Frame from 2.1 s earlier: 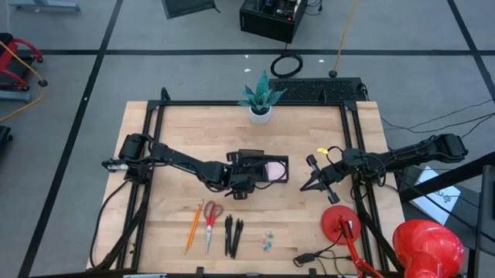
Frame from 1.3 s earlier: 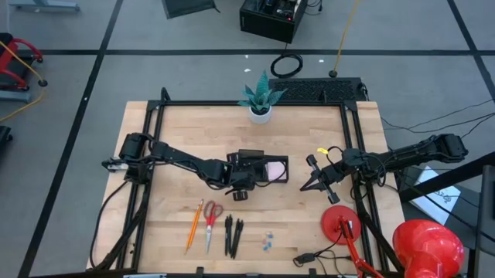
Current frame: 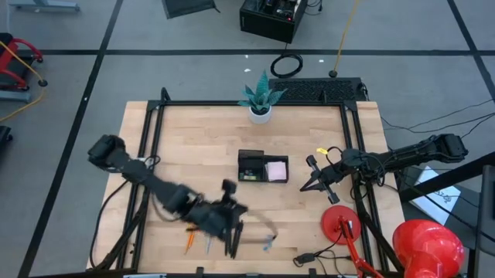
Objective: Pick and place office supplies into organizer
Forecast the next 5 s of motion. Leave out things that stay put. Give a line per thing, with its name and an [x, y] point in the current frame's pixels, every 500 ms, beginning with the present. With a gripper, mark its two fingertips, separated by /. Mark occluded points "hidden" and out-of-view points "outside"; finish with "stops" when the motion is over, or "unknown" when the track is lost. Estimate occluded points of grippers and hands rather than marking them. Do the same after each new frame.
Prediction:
robot's left gripper: [248, 207]/[248, 208] [233, 198]/[233, 198] [223, 182]/[223, 182] [232, 185]/[231, 186] [230, 166]/[230, 167] stops
robot's right gripper: [300, 191]/[300, 191] [301, 190]/[301, 189] [301, 193]/[301, 193] [293, 202]/[293, 202] [281, 218]/[280, 216] [274, 237]/[270, 230] [274, 236]/[270, 228] [271, 239]/[267, 232] [270, 235]/[266, 228] [267, 236]/[264, 229] [266, 228]/[263, 221]

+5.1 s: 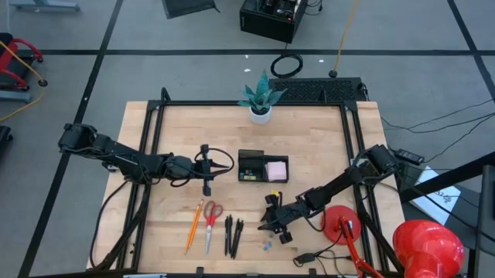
pink binder clip: [270, 233] [270, 233] [270, 233] [270, 231] [269, 224] [269, 222] hidden hidden hidden hidden hidden
robot's right gripper: [265, 226]/[263, 219] [267, 226]/[264, 219] [272, 233]/[267, 226] [273, 227]/[267, 221] [271, 225]/[264, 218] [270, 227]/[264, 220] [272, 225]/[267, 220] [269, 224]/[267, 222] [257, 209]/[255, 206] [254, 205]/[253, 202] [267, 182]/[267, 179]

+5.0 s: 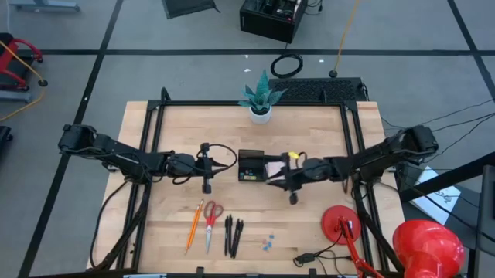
robot's left gripper: [228, 166]/[228, 168] [229, 166]/[229, 168] [228, 166]/[228, 168] [228, 166]/[228, 168] [228, 166]/[228, 168] [228, 166]/[228, 169] [228, 168]/[228, 170] [229, 168]/[229, 170] [230, 181]/[230, 183] [248, 212]/[247, 214] [264, 233]/[264, 235]
robot's right gripper: [266, 183]/[266, 180] [262, 175]/[262, 172] [253, 172]/[253, 169] [254, 174]/[254, 170] [253, 176]/[253, 169] [266, 180]/[266, 180] [283, 182]/[283, 182] [292, 170]/[292, 170] [298, 170]/[298, 170] [298, 169]/[298, 169] [300, 166]/[300, 166]

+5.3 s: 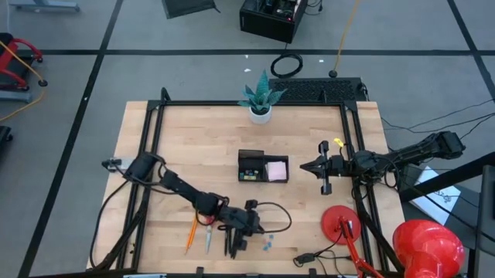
pink binder clip: [265, 242] [265, 242] [265, 242] [265, 242] [265, 242] [266, 241] [268, 239] [271, 238] [273, 233] stops
robot's left gripper: [263, 232]/[263, 234] [263, 235]/[259, 245] [264, 235]/[261, 246] [265, 237]/[261, 247] [265, 237]/[262, 247] [265, 232]/[262, 242] [264, 234]/[262, 241] [265, 238]/[265, 239] [260, 234]/[260, 234] [264, 226]/[264, 227] [265, 226]/[263, 231]

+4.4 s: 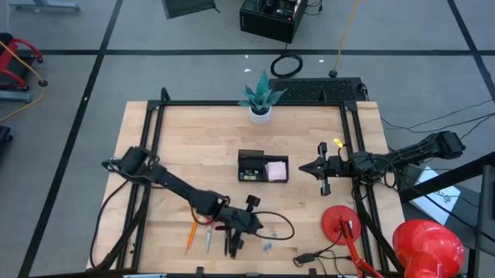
robot's left gripper: [263, 227]/[263, 227] [267, 228]/[265, 234] [256, 210]/[255, 210] [224, 180]/[224, 181] [218, 173]/[218, 174] stops
robot's right gripper: [299, 168]/[299, 168] [299, 169]/[299, 168] [296, 172]/[296, 172] [288, 187]/[288, 187] [282, 216]/[282, 216] [276, 228]/[273, 218] [277, 233]/[272, 223] [279, 242]/[273, 233] [280, 244]/[273, 236] [280, 242]/[272, 235] [278, 240]/[269, 234]

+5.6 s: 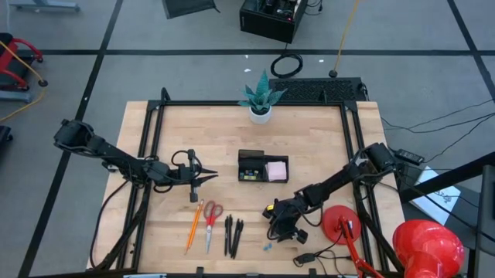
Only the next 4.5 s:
robot's right gripper: [278, 238]/[272, 233] [278, 233]/[272, 229] [283, 230]/[277, 226] [287, 230]/[281, 226] [287, 229]/[283, 226] [284, 232]/[281, 230] [275, 233]/[272, 231] [274, 232]/[271, 230] [257, 217]/[256, 213] [243, 183]/[243, 179]

